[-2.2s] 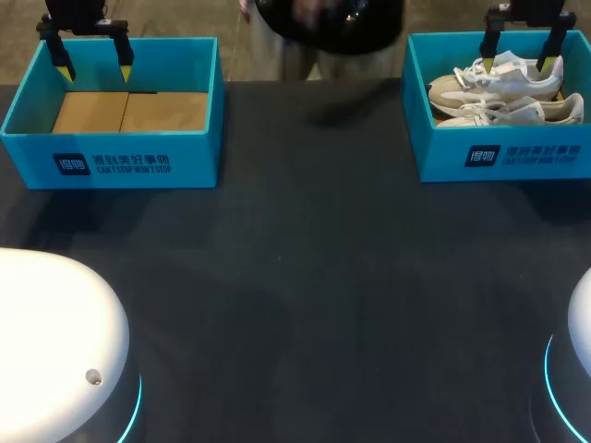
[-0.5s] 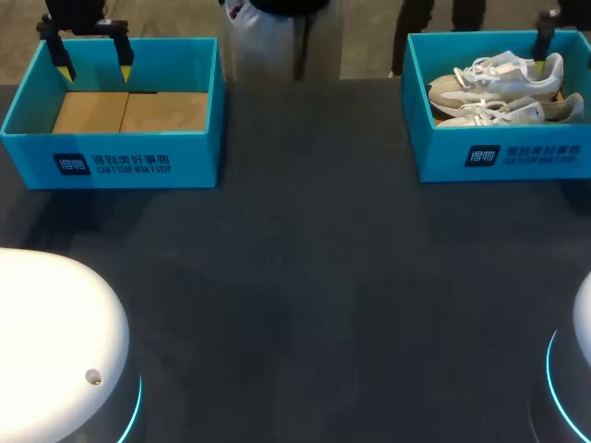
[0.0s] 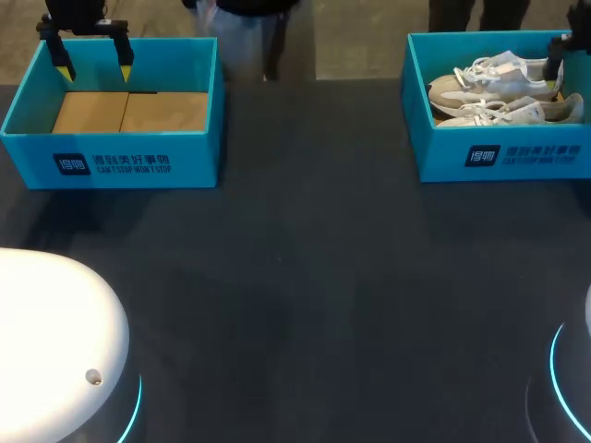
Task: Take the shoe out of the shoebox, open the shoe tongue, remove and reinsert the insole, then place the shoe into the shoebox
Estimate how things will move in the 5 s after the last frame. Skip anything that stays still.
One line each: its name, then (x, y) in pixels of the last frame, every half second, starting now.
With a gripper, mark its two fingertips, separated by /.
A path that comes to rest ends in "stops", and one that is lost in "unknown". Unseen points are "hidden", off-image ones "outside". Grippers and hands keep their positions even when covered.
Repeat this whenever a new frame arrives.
white sneaker: (509, 122) (509, 122) (509, 122) (509, 122) (509, 122) (508, 112) (508, 99) (509, 84) (511, 67) (513, 50) (513, 51)
robot's right gripper: (552, 90)/outside (557, 108)/outside (555, 117)/outside (553, 124)/(589, 122) (567, 129)/(579, 128) (570, 127)/(580, 126) (575, 102)/(583, 101) (583, 76)/outside outside outside outside

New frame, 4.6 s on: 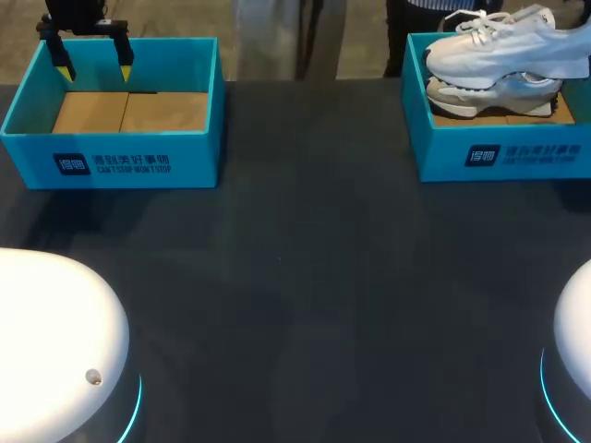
white sneaker: (513, 51) (513, 51) (514, 51) (496, 54) (470, 65) (432, 91) (400, 118) (370, 146) (363, 155) (363, 155) (358, 163)
robot's right gripper: outside outside outside (589, 38)/outside (561, 50)/(571, 48) (526, 83)/(536, 80) (491, 109)/(501, 106) (466, 135)/(476, 132) (459, 145)/(469, 143) (459, 146)/(469, 143) (452, 151)/(462, 149)

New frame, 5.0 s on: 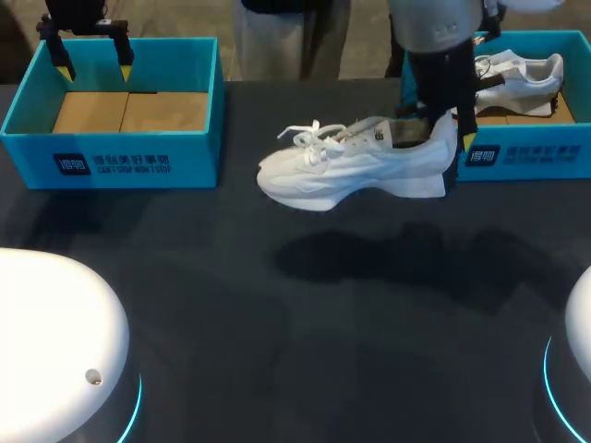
white sneaker: (358, 163) (344, 195) (334, 215) (321, 230) (323, 238) (325, 240) (327, 243) stops
robot's right gripper: (452, 151)/(462, 149) (433, 181)/(442, 178) (421, 201)/(429, 198) (405, 219)/(414, 217) (405, 228)/(413, 226) (406, 230)/(414, 228) (396, 232)/(416, 227) (374, 210)/(420, 192) (366, 185)/(401, 152) (374, 190)/(387, 148) (384, 191)/(386, 146)

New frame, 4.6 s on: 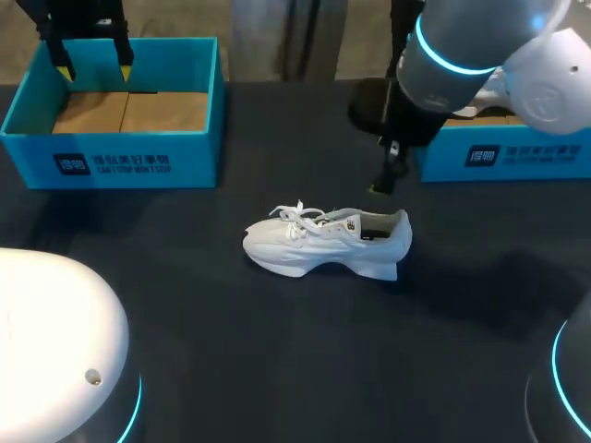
robot's right gripper: (377, 191)/(385, 148) (387, 192)/(387, 147) (416, 203)/(410, 159) (451, 216)/(445, 173) (469, 228)/(459, 186) (466, 235)/(457, 193) (466, 235)/(457, 192) (465, 239)/(464, 201) (443, 249)/(446, 212) (429, 259)/(433, 222) (419, 262)/(424, 226)

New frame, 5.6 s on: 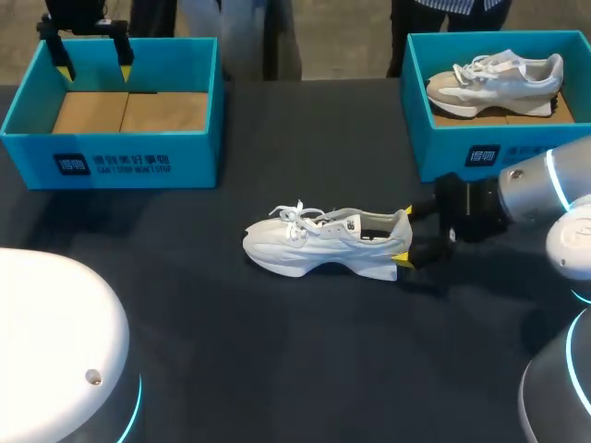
robot's left gripper: (76, 78)/(124, 77) (76, 78)/(124, 77) (76, 78)/(124, 77) (76, 78)/(124, 77) (76, 78)/(124, 77) (76, 78)/(124, 77) (93, 76)/(143, 75) (112, 90)/(163, 89) (149, 124)/(202, 120) (183, 147)/(236, 141) (203, 160)/(256, 152)
robot's right gripper: (396, 260)/(400, 224) (384, 263)/(386, 228) (377, 270)/(378, 234) (378, 266)/(376, 234) (375, 264)/(371, 233) stops

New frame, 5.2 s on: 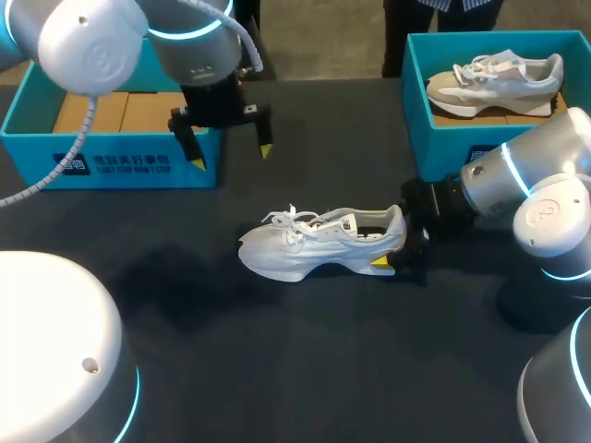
robot's left gripper: (207, 163)/(259, 151) (213, 170)/(265, 157) (228, 182)/(281, 172) (267, 191)/(318, 185) (286, 204)/(337, 203) (307, 214)/(358, 214) (317, 216)/(366, 216) (319, 223)/(365, 227) (304, 227)/(349, 231) (289, 224)/(335, 226) (300, 219)/(326, 219)

